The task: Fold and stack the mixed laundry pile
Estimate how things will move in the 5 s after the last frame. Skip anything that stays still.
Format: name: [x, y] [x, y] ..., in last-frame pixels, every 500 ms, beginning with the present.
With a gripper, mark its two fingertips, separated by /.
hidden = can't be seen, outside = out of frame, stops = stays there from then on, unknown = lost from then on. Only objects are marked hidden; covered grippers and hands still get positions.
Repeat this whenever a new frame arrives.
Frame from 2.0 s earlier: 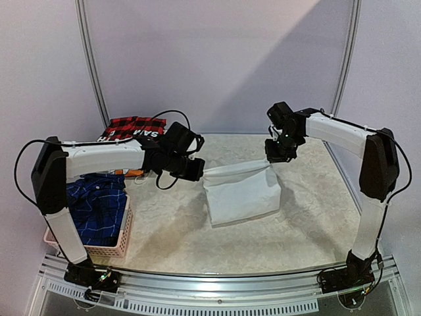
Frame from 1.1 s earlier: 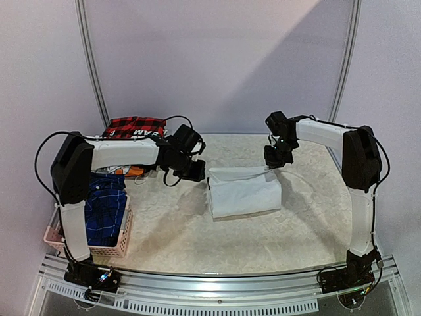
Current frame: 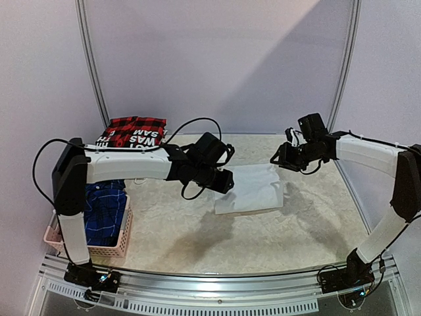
folded white garment: [248, 190] [248, 190] [249, 190] [249, 190] [249, 191] [249, 193] [249, 204] [250, 218] [249, 221] stops
robot's left gripper: [225, 183]/[233, 186] [233, 185]/[239, 187] [225, 202]/[230, 203] [230, 198]/[236, 201] [250, 183]/[256, 186] [252, 200]/[258, 202] [251, 212]/[255, 214] [250, 223]/[257, 227] [234, 191]/[240, 193] [230, 198]/[235, 200] [225, 199]/[231, 201]
robot's right gripper: [271, 161]/[280, 165] [265, 183]/[270, 186] [266, 195]/[271, 198] [264, 169]/[271, 173] [263, 165]/[268, 169] [259, 169]/[263, 173] [262, 179]/[265, 182] [256, 181]/[262, 185] [267, 204]/[273, 206] [280, 229]/[286, 230] [279, 229]/[284, 231]

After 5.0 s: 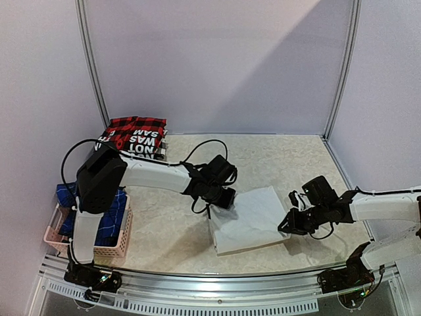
folded white garment: [249, 221] [251, 221] [253, 221] [253, 221] [253, 221] [253, 221] [244, 217] [224, 204] [202, 185] [185, 164] [172, 146]
robot's left gripper: [225, 199]/[231, 201] [197, 179]/[222, 186] [190, 201]/[213, 205] [200, 209]/[218, 209] [213, 211]/[223, 209] [220, 210]/[221, 210] [217, 195]/[218, 195] [206, 178]/[207, 178] [187, 158]/[189, 159] [175, 131]/[176, 132] [166, 120]/[167, 121]
robot's right gripper: [279, 229]/[284, 231] [279, 222]/[290, 224] [280, 205]/[301, 209] [286, 201]/[307, 207] [287, 203]/[308, 208] [289, 203]/[310, 209] [292, 203]/[312, 209] [291, 199]/[311, 205] [292, 197]/[311, 202] [291, 204]/[310, 208] [291, 204]/[310, 208]

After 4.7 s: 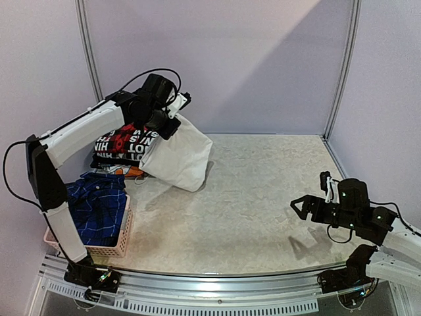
folded white garment: [178, 154] [168, 139] [159, 124] [152, 114] [143, 110] [139, 112] [137, 119] [133, 126] [132, 129] stops
robot's left gripper: [172, 127]/[172, 127] [162, 113]/[163, 114] [154, 101]/[155, 102] [143, 86]/[144, 87] [133, 81]/[134, 82] [127, 83]/[128, 84] [128, 95]/[129, 96] [121, 105]/[122, 105] [112, 114]/[113, 114] [104, 120]/[118, 118] [97, 102]/[110, 97]
robot's right gripper: [291, 204]/[310, 208] [291, 205]/[310, 209] [292, 205]/[310, 209] [292, 205]/[311, 209] [292, 207]/[311, 211] [291, 211]/[311, 215] [291, 212]/[311, 216] [289, 213]/[309, 217] [288, 214]/[308, 217] stops

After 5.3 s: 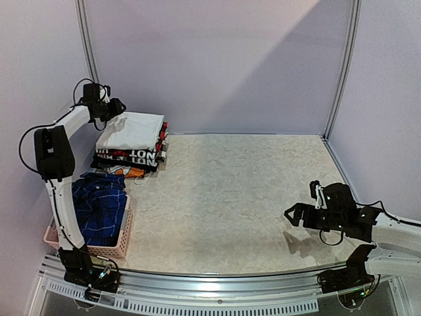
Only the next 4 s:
robot's left gripper: [117, 112]/[125, 107] [124, 120]/[131, 116] [115, 117]/[123, 113] [102, 100]/[113, 94] [90, 107]/[109, 96] [93, 135]/[115, 127] [102, 165]/[126, 162] [107, 192]/[130, 191] [107, 197]/[130, 197]
robot's right gripper: [285, 213]/[305, 217] [284, 215]/[304, 219] [284, 216]/[304, 219] [281, 211]/[301, 215] [278, 197]/[296, 200] [278, 192]/[295, 195] [277, 186]/[292, 189] [281, 179]/[296, 182] [286, 182]/[301, 184]

